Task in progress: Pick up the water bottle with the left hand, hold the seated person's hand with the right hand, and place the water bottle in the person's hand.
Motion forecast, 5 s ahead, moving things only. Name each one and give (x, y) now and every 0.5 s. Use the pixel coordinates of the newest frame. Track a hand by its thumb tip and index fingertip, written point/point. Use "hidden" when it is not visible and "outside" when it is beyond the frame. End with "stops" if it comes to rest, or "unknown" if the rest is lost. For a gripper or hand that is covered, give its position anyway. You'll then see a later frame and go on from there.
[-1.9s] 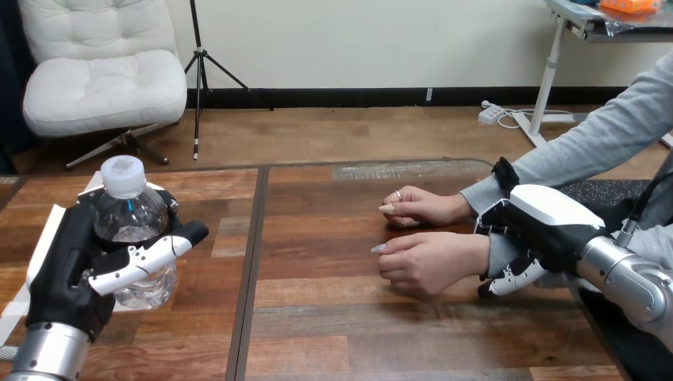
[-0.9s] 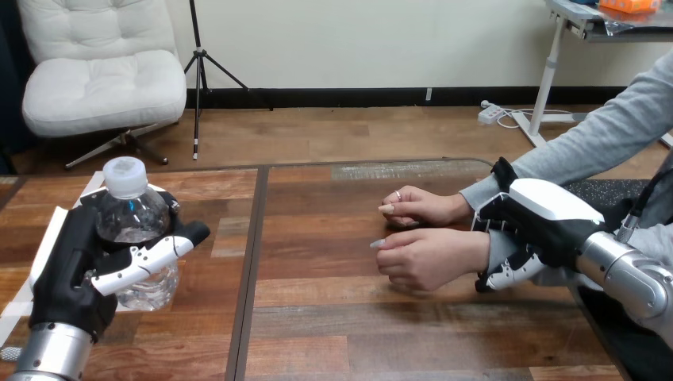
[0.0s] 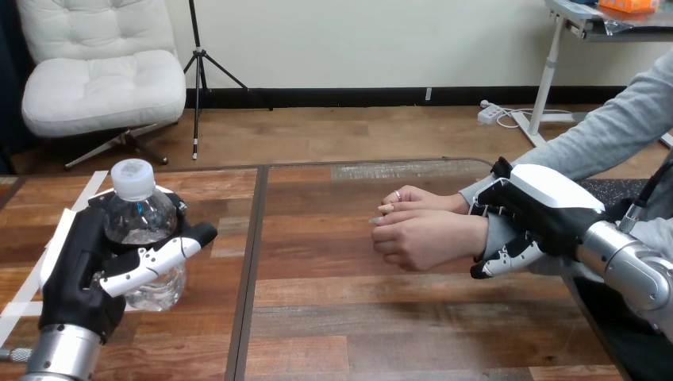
clear water bottle: (144, 239) (153, 233) (162, 228) (184, 221) (210, 209) (234, 193) (253, 178) (266, 174) (280, 179) (299, 183) (318, 188)
left robot hand: (211, 231)/(183, 207) (218, 226)/(190, 201) (224, 221)/(197, 195) (241, 216)/(217, 189) (265, 206)/(244, 181) (289, 190)/(268, 166) (307, 175)/(286, 151) (319, 171)/(299, 146) (333, 175)/(313, 151) (352, 180)/(332, 156) (372, 185)/(352, 160)
right robot hand: (475, 272)/(473, 214) (474, 271)/(474, 213) (474, 270)/(474, 213) (473, 269)/(474, 213) (473, 271)/(472, 214) (469, 271)/(468, 212) (464, 266)/(464, 208) (460, 264)/(461, 204) (458, 261)/(459, 201) stops
person's left hand: (372, 221)/(373, 236) (372, 221)/(372, 235) (372, 221)/(372, 235) (372, 224)/(362, 242) (370, 226)/(358, 256) (365, 223)/(354, 265) (358, 216)/(344, 261) (351, 212)/(336, 255) (347, 210)/(330, 251) (348, 209)/(331, 249) (353, 209)/(335, 249)

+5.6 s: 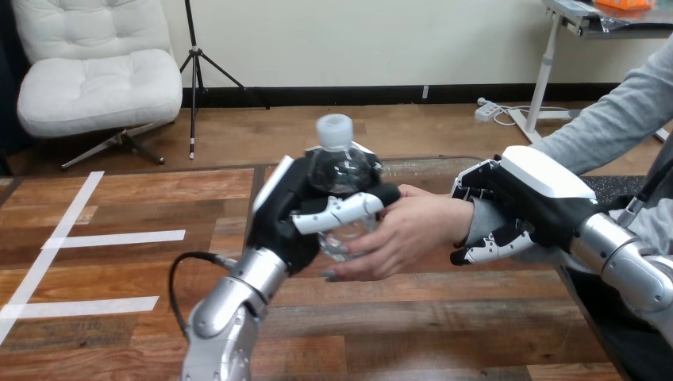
clear water bottle: (342, 193) (350, 194) (358, 195) (360, 196) (361, 196) (362, 196) (363, 197) (365, 200) stops
left robot hand: (395, 192)/(376, 165) (404, 193)/(386, 167) (413, 195)/(395, 168) (415, 196)/(398, 169) (417, 197)/(399, 169) (418, 198)/(400, 169) (418, 200)/(401, 168) (418, 210)/(409, 161) (407, 198)/(409, 145) (390, 174)/(408, 139) (376, 158)/(409, 140)
person's left hand: (357, 208)/(341, 249) (361, 209)/(344, 248) (365, 209)/(347, 247) (367, 209)/(351, 246) (368, 209)/(354, 246) (368, 209)/(356, 247) stops

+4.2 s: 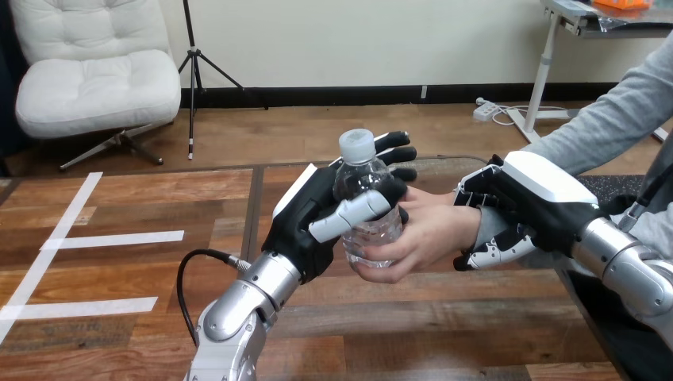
clear water bottle: (367, 203) (368, 202) (369, 201) (371, 200) (371, 201) (371, 198) (371, 197) (371, 195) (372, 193) (375, 189) (374, 188)
left robot hand: (401, 186)/(406, 138) (383, 166)/(409, 139) (375, 158)/(408, 140) (367, 155)/(403, 140) (357, 152)/(394, 138) (344, 147)/(381, 135) (330, 143)/(364, 129) (296, 135)/(340, 113) (237, 121)/(284, 96) (184, 110)/(235, 84) (172, 109)/(223, 83)
person's left hand: (371, 212)/(362, 252) (371, 212)/(360, 250) (372, 212)/(361, 249) (373, 212)/(362, 249) (373, 212)/(363, 249) (373, 210)/(364, 247) (373, 209)/(361, 245) (373, 207)/(360, 243) (374, 205)/(360, 240) (377, 203)/(364, 237) (376, 201)/(363, 234)

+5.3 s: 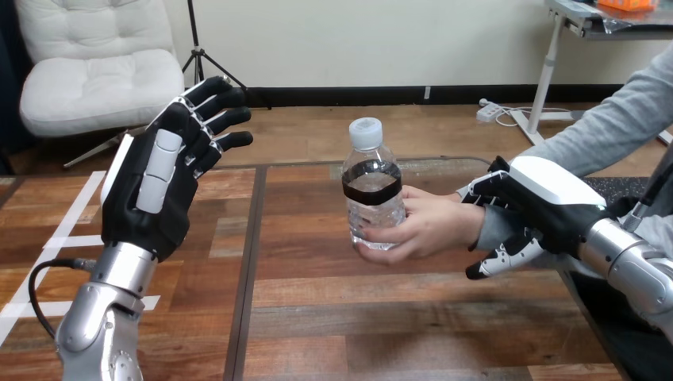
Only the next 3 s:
clear water bottle: (372, 187) (371, 192) (374, 196) (377, 200) (381, 205) (389, 211) (396, 217)
left robot hand: (176, 111)/(225, 83) (177, 116)/(225, 92) (178, 119)/(227, 97) (180, 122)/(228, 102) (178, 128)/(225, 107) (171, 139)/(216, 113) (165, 149)/(207, 118)
right robot hand: (470, 273)/(463, 203) (457, 269)/(449, 198) (450, 253)/(445, 187) (442, 236)/(441, 177) (453, 217)/(443, 162) (491, 193)/(454, 141) (528, 169)/(466, 120)
person's left hand: (374, 200)/(361, 232) (374, 202)/(361, 232) (379, 209)/(363, 236) (383, 217)/(365, 240) (389, 224)/(368, 245) (395, 230)/(373, 250) (402, 236)/(378, 255)

